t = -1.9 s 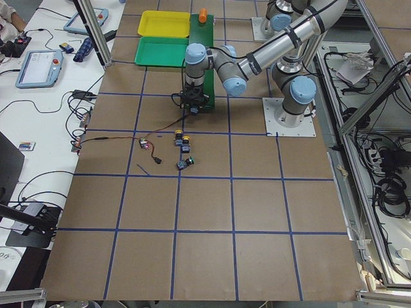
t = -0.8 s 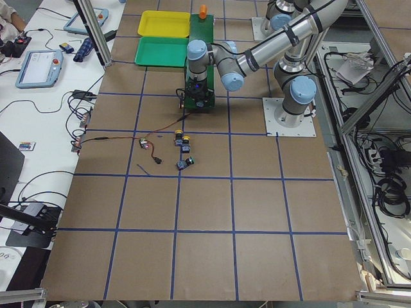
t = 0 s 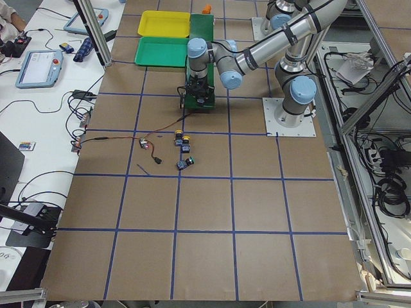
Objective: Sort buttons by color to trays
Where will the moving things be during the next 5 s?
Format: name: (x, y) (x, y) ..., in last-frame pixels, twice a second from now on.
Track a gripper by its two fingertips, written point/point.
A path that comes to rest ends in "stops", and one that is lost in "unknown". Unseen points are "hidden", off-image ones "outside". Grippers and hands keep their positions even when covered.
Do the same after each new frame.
green push button: (201, 99) (201, 96) (201, 93) (201, 92) hidden hidden hidden (202, 81) (202, 79) (202, 77) (202, 75)
orange cylinder: hidden hidden hidden hidden hidden (202, 44) (202, 42) (202, 40) (202, 38) (202, 36) (202, 34)
robot's left gripper: (205, 102)/(197, 101) (206, 99)/(191, 97) (202, 102)/(187, 99) (200, 114)/(188, 111) (198, 125)/(187, 122) (191, 140)/(180, 136) (185, 153)/(175, 147) (182, 162)/(174, 155) (184, 167)/(177, 160) (188, 169)/(181, 162) (188, 169)/(182, 162)
robot's right gripper: outside outside outside outside outside outside outside outside outside (201, 0)/outside (202, 4)/(217, 1)

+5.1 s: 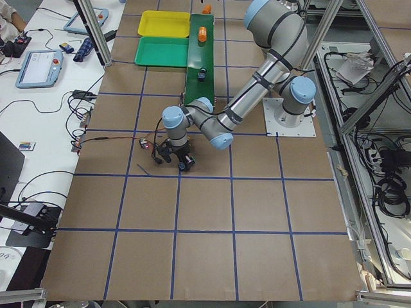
green push button: (186, 164) (182, 159) (179, 153) (177, 144) (177, 132) (177, 120) (178, 108) (182, 101) (186, 95) (195, 95) (198, 96)
orange cylinder: (202, 34) (202, 32) (202, 30) (202, 28) (203, 26) (203, 24) (203, 23) (203, 21) (203, 20) hidden hidden
robot's left gripper: (188, 169)/(182, 162) (185, 167)/(181, 162) (182, 162)/(177, 157) (178, 149)/(173, 145) (178, 136)/(172, 132) (179, 124)/(173, 121) (180, 112)/(174, 109) (183, 103)/(176, 100) (189, 99)/(182, 97) (199, 97)/(192, 96) (205, 98)/(197, 98)
robot's right gripper: (202, 4)/(217, 1) (201, 9)/(216, 7) (200, 11)/(215, 9) (201, 16)/(216, 14) (202, 21)/(217, 20) (201, 26)/(215, 24) (197, 25)/(212, 24) (196, 27)/(210, 27) (195, 29)/(210, 29) (197, 31)/(211, 31) (196, 39)/(210, 40)

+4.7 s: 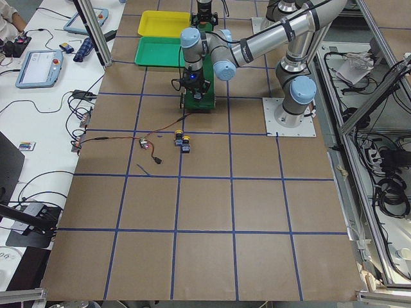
green push button: hidden hidden hidden hidden hidden hidden (187, 32) (176, 41) (166, 49) stops
robot's left gripper: (202, 98)/(195, 97) (205, 99)/(198, 98) (206, 98)/(199, 98) (205, 99)/(198, 99) (204, 100)/(197, 100) (204, 100)/(196, 100) (206, 97)/(193, 97) (201, 95)/(187, 94) (196, 103)/(183, 100) (190, 117)/(177, 113) (188, 131)/(175, 128)
robot's right gripper: (197, 33)/(211, 33) (196, 40)/(210, 42) (198, 45)/(212, 45) (198, 47)/(212, 47) (199, 47)/(211, 48) (196, 43)/(202, 43) (180, 32)/(186, 32) (164, 39)/(170, 39) (161, 44)/(171, 44) (162, 35)/(177, 35) (174, 25)/(188, 25)

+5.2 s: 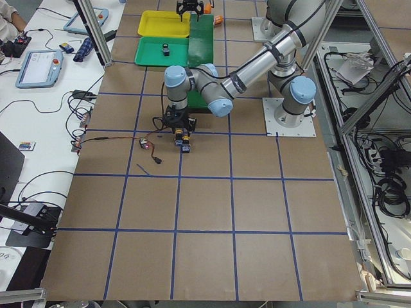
green push button: hidden hidden (201, 79) (201, 78) (201, 75) (201, 73) (201, 71) (201, 68) (201, 66) (201, 64) (201, 62)
robot's left gripper: (189, 135)/(175, 133) (189, 139)/(174, 138) (191, 144)/(176, 144) (195, 147)/(179, 148) (196, 149)/(182, 150) (194, 149)/(183, 150) (190, 149)/(180, 149) (187, 146)/(179, 146) (189, 146)/(176, 146) (194, 146)/(176, 146) (196, 147)/(180, 147)
robot's right gripper: (180, 23)/(195, 23) (191, 19)/(205, 18) (192, 21)/(207, 19) (192, 21)/(207, 20) (193, 22)/(208, 21) (195, 25)/(210, 23) (195, 26)/(209, 25) (191, 28)/(206, 28) stops

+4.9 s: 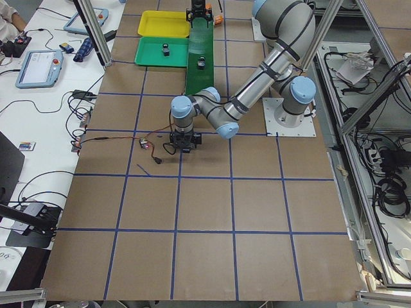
yellow push button: (186, 145) (187, 145) (186, 142) (184, 132) (181, 110) (183, 98) (187, 94) (192, 96) (196, 97) (199, 98) (199, 95)
robot's left gripper: (196, 147)/(179, 146) (193, 149)/(184, 148) (190, 148)/(182, 147) (186, 136)/(178, 134) (182, 113)/(175, 111) (186, 98)/(179, 96) (197, 98)/(190, 96) (200, 98)/(193, 96) (202, 101)/(195, 100) (203, 104)/(193, 103) (202, 104)/(185, 100)
robot's right gripper: (192, 29)/(207, 28) (192, 27)/(207, 27) (193, 27)/(207, 27) (194, 29)/(209, 29) (194, 31)/(208, 31) (192, 34)/(206, 34) (193, 37)/(207, 37) (193, 40)/(208, 40) (194, 42)/(208, 42) (195, 45)/(209, 44) (196, 45)/(208, 45)

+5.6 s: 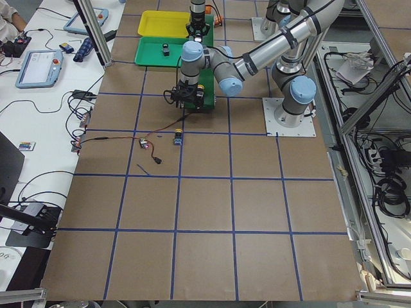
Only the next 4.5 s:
green push button: (198, 38) (187, 39) (175, 40) (171, 42) (173, 46) stops
yellow push button: (200, 92) (200, 89) (200, 87) (200, 85) (200, 82) (200, 80) (200, 78) (200, 75) (200, 73) (200, 71)
robot's left gripper: (195, 112)/(178, 107) (191, 124)/(176, 118) (188, 134)/(173, 129) (182, 140)/(169, 136) (182, 141)/(168, 138) (184, 139)/(170, 137) (187, 138)/(172, 136) (188, 139)/(172, 137) stops
robot's right gripper: (194, 42)/(200, 42) (176, 37)/(183, 38) (166, 42)/(173, 43) (163, 37)/(175, 38) (169, 27)/(184, 27) (183, 20)/(198, 19) (188, 23)/(202, 21) stops

